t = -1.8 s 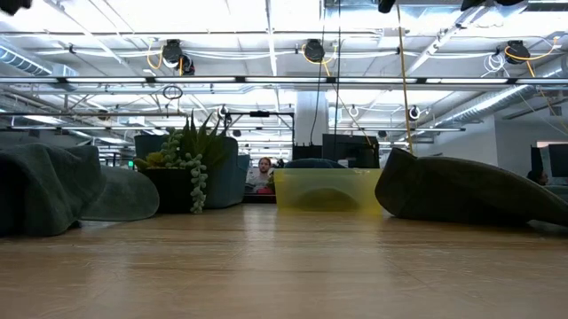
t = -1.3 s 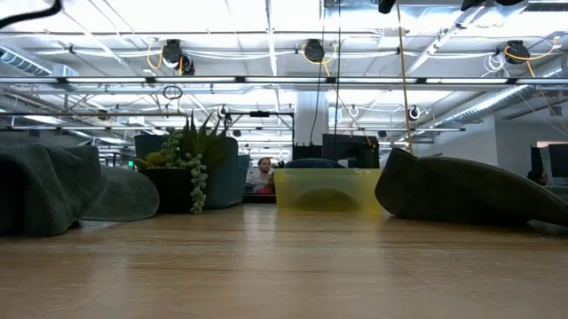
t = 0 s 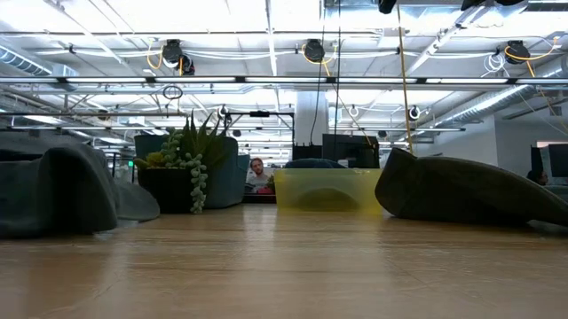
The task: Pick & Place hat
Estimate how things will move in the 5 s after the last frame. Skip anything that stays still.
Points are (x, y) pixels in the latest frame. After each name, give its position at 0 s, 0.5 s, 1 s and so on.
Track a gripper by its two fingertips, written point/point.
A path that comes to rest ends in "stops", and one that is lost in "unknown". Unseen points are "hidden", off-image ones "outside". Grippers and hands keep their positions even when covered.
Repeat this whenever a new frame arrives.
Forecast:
navy baseball cap: hidden hidden hidden hidden hidden (273, 0) (281, 0) (288, 0) (289, 0) (295, 0) (307, 0)

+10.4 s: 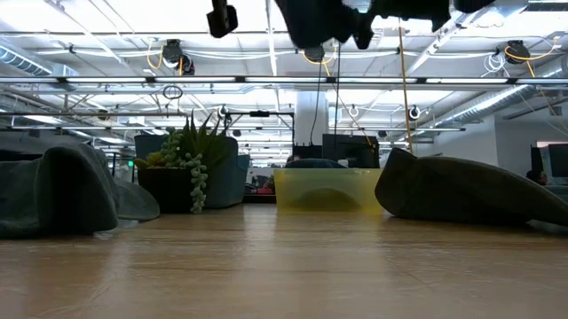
navy baseball cap: (312, 4) (304, 12) (300, 16) (301, 17) (300, 15) (321, 9) (344, 26) (335, 52) (323, 82) (325, 116) (327, 138)
robot's left gripper: outside outside outside outside outside (264, 23)/outside (268, 24)/outside (270, 14)/outside (270, 14)/outside (269, 14)/outside (268, 7)/outside
robot's right gripper: outside/(330, 5) outside/(317, 15) outside/(306, 22) (307, 7)/(304, 21) outside outside outside outside (327, 36)/(327, 37) (324, 66)/(324, 66) (321, 93)/(321, 93)

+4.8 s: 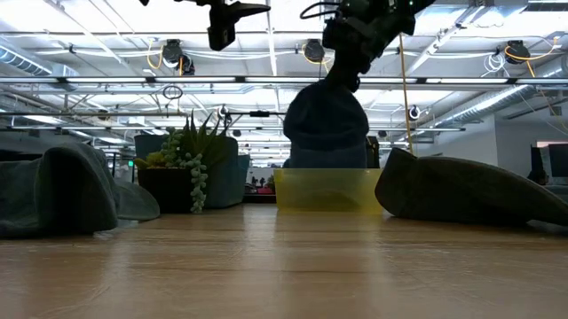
navy baseball cap: (327, 131) (329, 148) (331, 162) (328, 170) (325, 167) (326, 162) stops
robot's left gripper: (268, 8)/outside (268, 7)/outside (269, 9)/outside outside outside outside outside outside (276, 5)/outside (274, 14)/outside (276, 7)/outside
robot's right gripper: (323, 83)/(323, 83) (319, 112)/(319, 112) (324, 146)/(324, 146) (311, 167)/(311, 167) (317, 168)/(316, 168) (317, 127)/(318, 128) (318, 95)/(324, 104) (331, 49)/(336, 64) (341, 17)/(348, 35) outside/(354, 13) outside

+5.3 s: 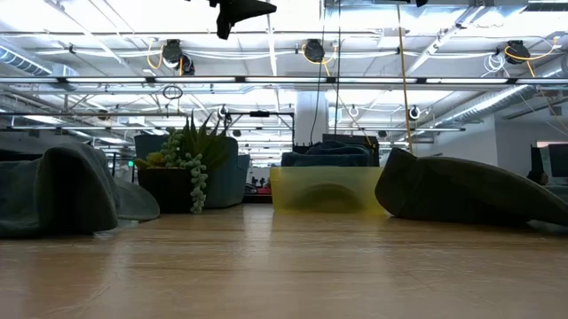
robot's left gripper: (276, 7)/outside (276, 7)/outside (276, 7)/outside (276, 8)/outside (275, 10)/outside (275, 7)/outside (270, 21)/outside (262, 36)/(266, 11) stops
robot's right gripper: outside outside/(380, 12) (374, 35)/(394, 40) (392, 86)/(414, 92) (420, 127)/(443, 133) (420, 144)/(440, 148) (426, 161)/(445, 164) (432, 184)/(449, 190) (436, 186)/(438, 187) (437, 177)/(437, 177) (421, 151)/(421, 151)

